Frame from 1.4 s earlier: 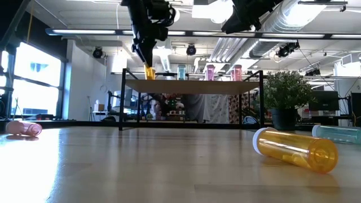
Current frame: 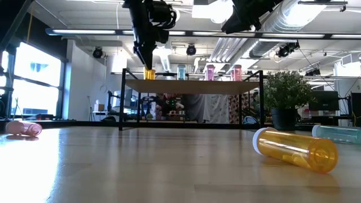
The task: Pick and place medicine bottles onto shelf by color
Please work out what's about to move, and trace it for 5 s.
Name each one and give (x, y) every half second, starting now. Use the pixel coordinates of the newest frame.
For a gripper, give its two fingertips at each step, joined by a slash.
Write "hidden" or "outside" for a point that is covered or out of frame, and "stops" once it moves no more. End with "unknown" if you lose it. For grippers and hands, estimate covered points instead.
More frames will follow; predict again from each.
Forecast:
teal medicine bottle: (339, 135) (339, 135) (339, 135) (339, 135) (339, 135) (339, 135) (339, 135) (340, 135) (341, 135) (287, 104) (220, 66)
robot's left gripper: (148, 70)/(149, 69) (148, 70)/(150, 69) (148, 59)/(150, 58) (148, 39)/(151, 33) (157, 32)/(159, 22) (151, 31)/(150, 17) (149, 24)/(148, 10) (149, 25)/(148, 11) (149, 28)/(148, 15) (147, 27)/(146, 13) (138, 10)/outside
robot's right gripper: (222, 31)/(226, 33) (222, 31)/(226, 33) (222, 31)/(226, 34) (238, 28)/(242, 35) (275, 32)/(282, 41) (314, 57)/(324, 65) (314, 102)/(326, 109) (318, 127)/(329, 132) (318, 139)/(327, 142) (301, 131)/(308, 134) (214, 61)/(217, 69)

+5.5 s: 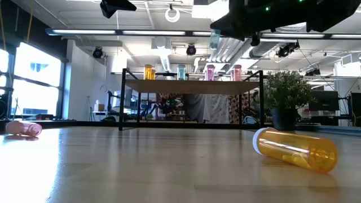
teal medicine bottle: (215, 38) (192, 41) (189, 50) (185, 60) (182, 69) stops
robot's left gripper: (136, 9)/outside (136, 9)/outside (136, 9)/outside (136, 9)/outside (136, 9)/outside (136, 9)/outside (136, 9)/outside (136, 9)/outside (136, 9)/outside (131, 14)/(130, 3) (125, 20)/(121, 7)
robot's right gripper: (212, 27)/(215, 31) (189, 30)/(193, 32) (169, 52)/(174, 53) (175, 63)/(180, 63) (177, 64)/(182, 65) (176, 67)/(181, 68) (176, 68)/(183, 69) (177, 64)/(184, 65) (178, 61)/(185, 63) (182, 38)/(189, 42) (214, 8)/(220, 21)

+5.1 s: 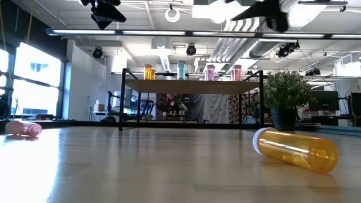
purple medicine bottle: hidden hidden hidden hidden hidden hidden hidden hidden hidden (273, 80) (202, 53)
robot's left gripper: (125, 20)/(121, 6) (122, 18)/outside (121, 4)/outside outside outside outside outside outside outside outside (132, 12)/outside
robot's right gripper: (225, 4)/(231, 19) (344, 1)/(351, 23) outside outside outside outside outside outside outside (258, 72)/(262, 82) (199, 46)/(202, 52)

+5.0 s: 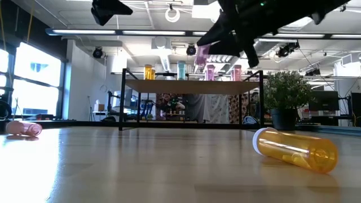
purple medicine bottle: (202, 53) (205, 60) (208, 66) (210, 71) stops
robot's left gripper: (132, 12)/outside (136, 20)/(136, 8) (138, 25)/(139, 13) stops
robot's right gripper: (199, 46)/(202, 52) (202, 46)/(207, 48) (208, 61)/(212, 62) (206, 67)/(210, 69) (208, 68)/(212, 70) (206, 67)/(214, 70) (207, 66)/(215, 69) (212, 65)/(219, 68) (213, 67)/(220, 70) (211, 67)/(218, 71) (209, 64)/(215, 68)

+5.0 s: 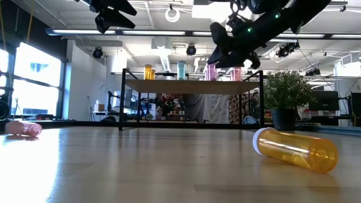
pink medicine bottle: (24, 129) (24, 129) (24, 129) (24, 129) (24, 129) (24, 129) (24, 129) (24, 129) (18, 128) (53, 94) (115, 39)
robot's left gripper: (136, 26)/(137, 15) (107, 40)/(106, 27) (75, 46)/(85, 31) (55, 69)/(70, 58) (46, 78)/(40, 75) (37, 108)/(16, 111) (42, 119)/(24, 122) (38, 135)/(18, 139) (30, 138)/(19, 140) (57, 119)/(47, 119) (134, 45)/(125, 47)
robot's right gripper: (209, 64)/(215, 68) (212, 36)/(217, 45) (226, 18)/(230, 27) (235, 16)/(236, 24) (236, 18)/(237, 26) (236, 21)/(238, 29) (236, 24)/(239, 31) (237, 25)/(240, 32) (238, 28)/(241, 34) (238, 27)/(241, 35) (237, 21)/(241, 32)

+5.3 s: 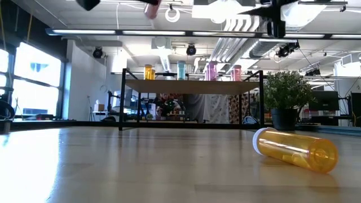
pink medicine bottle: (153, 6) hidden hidden hidden hidden hidden hidden hidden hidden (214, 0) (240, 28)
robot's left gripper: outside/(159, 5) outside outside outside outside outside outside outside outside outside/(196, 1) (181, 4)/(188, 7)
robot's right gripper: (233, 0)/(236, 15) outside outside outside outside outside outside outside outside outside/(212, 1) (236, 23)/(239, 28)

